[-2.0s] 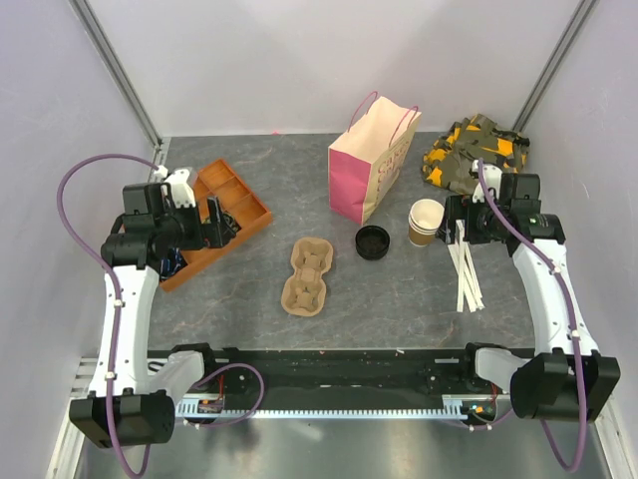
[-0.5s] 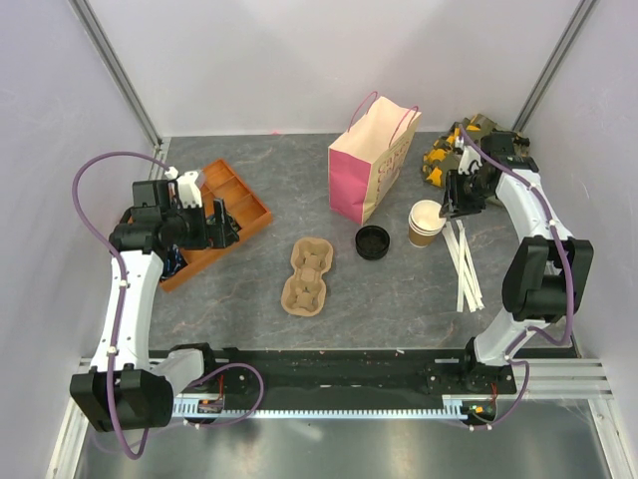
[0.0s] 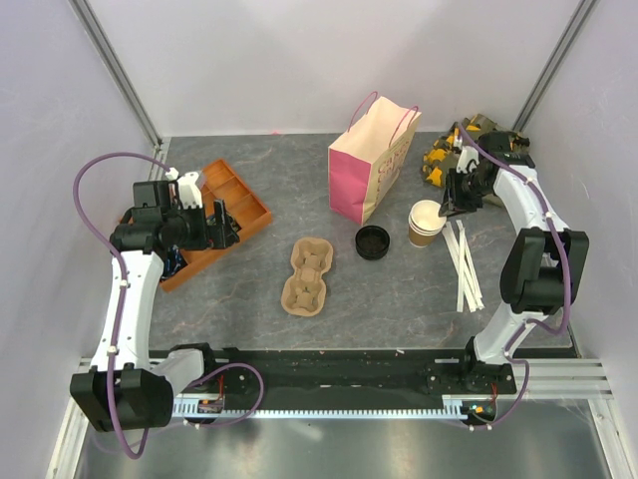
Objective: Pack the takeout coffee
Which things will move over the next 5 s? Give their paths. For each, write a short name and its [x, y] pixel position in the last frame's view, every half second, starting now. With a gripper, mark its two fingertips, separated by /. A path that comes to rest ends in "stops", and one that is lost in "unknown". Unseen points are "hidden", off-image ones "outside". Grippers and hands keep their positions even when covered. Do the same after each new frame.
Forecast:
brown paper cup: [425, 220] [426, 216] [422, 216] [396, 256] [369, 295] [351, 308] [349, 303] stops
robot's left gripper: [207, 239]/[237, 238] [207, 239]/[237, 238] [208, 239]/[237, 238] [212, 226]/[241, 227] [219, 223]/[246, 228] [222, 222]/[249, 230] [226, 225]/[251, 230] [228, 225]/[252, 230] [233, 224]/[255, 228] stops
robot's right gripper: [441, 214]/[447, 215] [443, 211]/[443, 211] [450, 196]/[450, 196] [436, 208]/[436, 208] [374, 284]/[374, 284] [354, 284]/[355, 284] [350, 286]/[355, 277] [358, 249]/[367, 231] [375, 245]/[378, 230] [372, 252]/[374, 237] [372, 256]/[373, 242]

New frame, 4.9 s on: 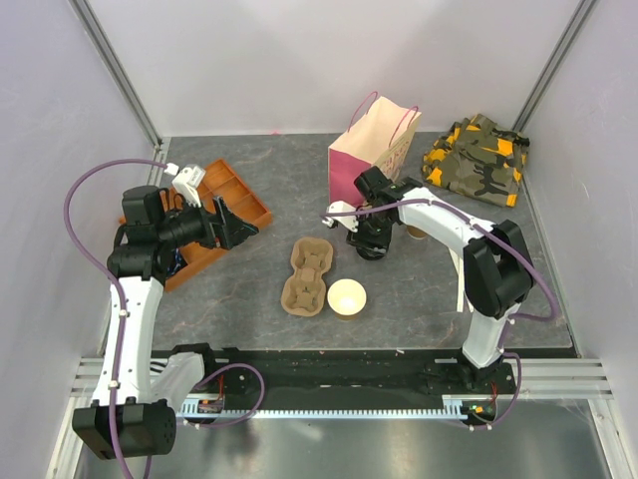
robot's left gripper: [235, 224]/[256, 228] [235, 224]/[256, 228] [235, 224]/[256, 228] [235, 224]/[256, 228] [238, 225]/[258, 229] [272, 242]/[285, 241] [313, 241]/[322, 237] [339, 233]/[346, 228] [348, 234]/[354, 229] [348, 237]/[354, 232] [355, 237]/[359, 233]
robot's right gripper: [372, 255]/[373, 241] [372, 257]/[373, 244] [373, 253]/[373, 248] [374, 252]/[374, 251] [373, 247]/[373, 246] [373, 245]/[373, 243] [374, 253]/[374, 252] stops

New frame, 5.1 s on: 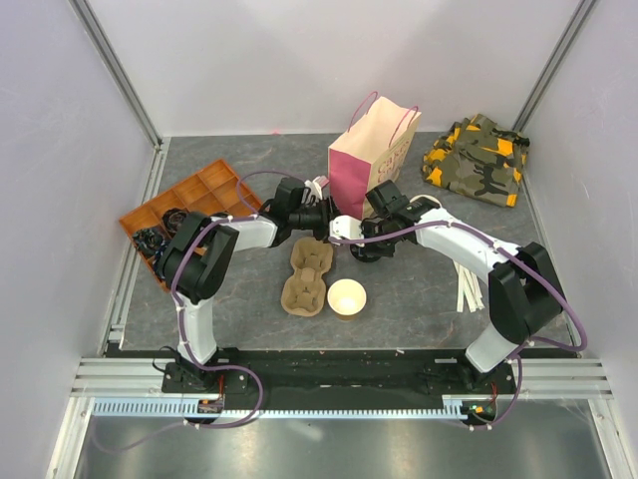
black cup lid: [365, 243] [366, 243] [365, 243] [355, 243] [326, 238] [318, 276] [317, 297] [322, 298] [323, 276] [319, 260] [320, 256]
robot's left gripper: [355, 237]/[359, 234] [357, 236]/[358, 236] [359, 235]/[359, 234] [350, 235]/[350, 235] [304, 232]/[305, 232] [288, 278]/[288, 279] [301, 298]/[301, 298] [306, 299]/[305, 299] [308, 278]/[308, 278] [307, 263]/[306, 263] [308, 259]/[308, 259]
robot's right gripper: [369, 254]/[369, 253] [371, 254]/[371, 252] [372, 260]/[371, 242] [388, 248]/[389, 211] [393, 239]/[417, 205] [373, 251]/[390, 234] [363, 263]/[371, 255] [347, 276]/[351, 267] [350, 267]/[364, 263] [339, 260]/[350, 264] [337, 260]/[345, 264]

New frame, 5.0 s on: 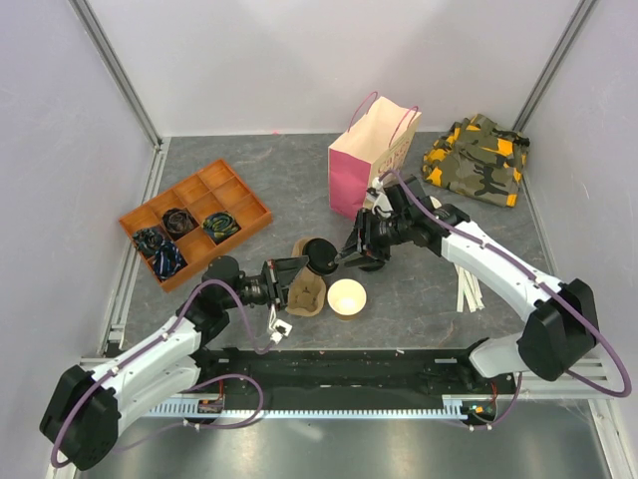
black cup lid: [320, 256] [320, 255] [323, 253] [324, 253] [323, 252] [324, 252] [333, 250] [357, 265] [350, 289] [348, 293] [348, 294]
robot's left gripper: [308, 260]/[308, 260] [309, 258]/[309, 258] [314, 257]/[314, 257] [315, 256]/[315, 256] [317, 258]/[317, 258] [319, 254]/[317, 257] [316, 253]/[311, 260] [276, 246]/[275, 266] [231, 222]/[261, 245] [237, 231]/[261, 236] [243, 231]/[265, 234]
robot's right gripper: [337, 259]/[345, 264] [338, 260]/[344, 264] [336, 258]/[342, 262] [338, 260]/[341, 261] [339, 258]/[339, 258] [340, 255]/[340, 255] [350, 253]/[350, 253] [374, 259]/[374, 259] [361, 274]/[361, 274] [354, 277]/[354, 277] [354, 278]/[354, 278]

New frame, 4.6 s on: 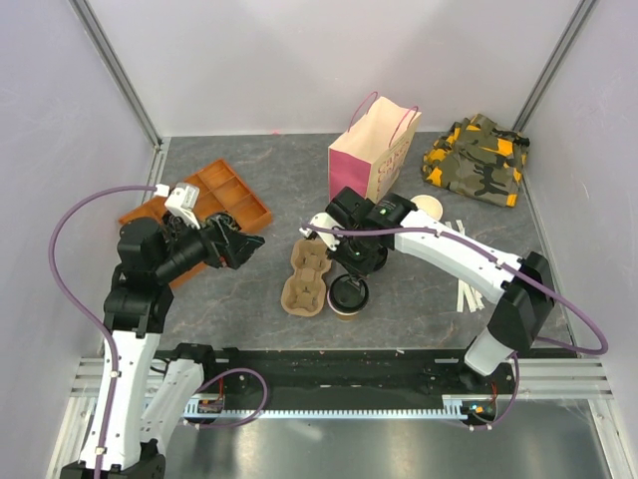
robot's left gripper: [238, 232]/[262, 237] [243, 231]/[265, 233] [245, 230]/[267, 233] [246, 230]/[267, 232] [248, 230]/[269, 232] [249, 231]/[269, 232] [272, 256]/[282, 262] [317, 307]/[318, 308] [347, 292]/[347, 292] stops
robot's right gripper: [355, 278]/[355, 278] [353, 278]/[353, 278] [351, 278]/[351, 278] [352, 282]/[352, 282] [352, 282]/[353, 281] [351, 286]/[355, 276] [349, 281]/[359, 259] [355, 306]/[361, 304] [350, 297]/[351, 297] stops

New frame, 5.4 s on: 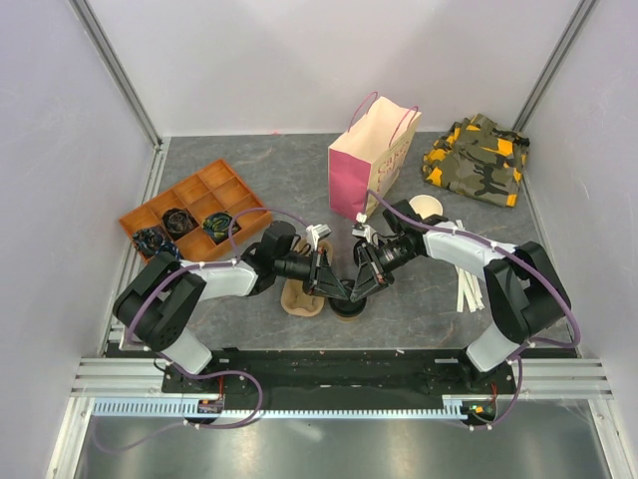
robot's right gripper: [352, 299]/[353, 299] [352, 299]/[353, 299] [352, 299]/[353, 299] [352, 298]/[353, 298] [350, 296]/[351, 296] [349, 298]/[349, 298] [349, 299]/[349, 299] [349, 299]/[349, 299] [345, 287]/[345, 287] [349, 282]/[349, 282] [349, 282]/[349, 282]

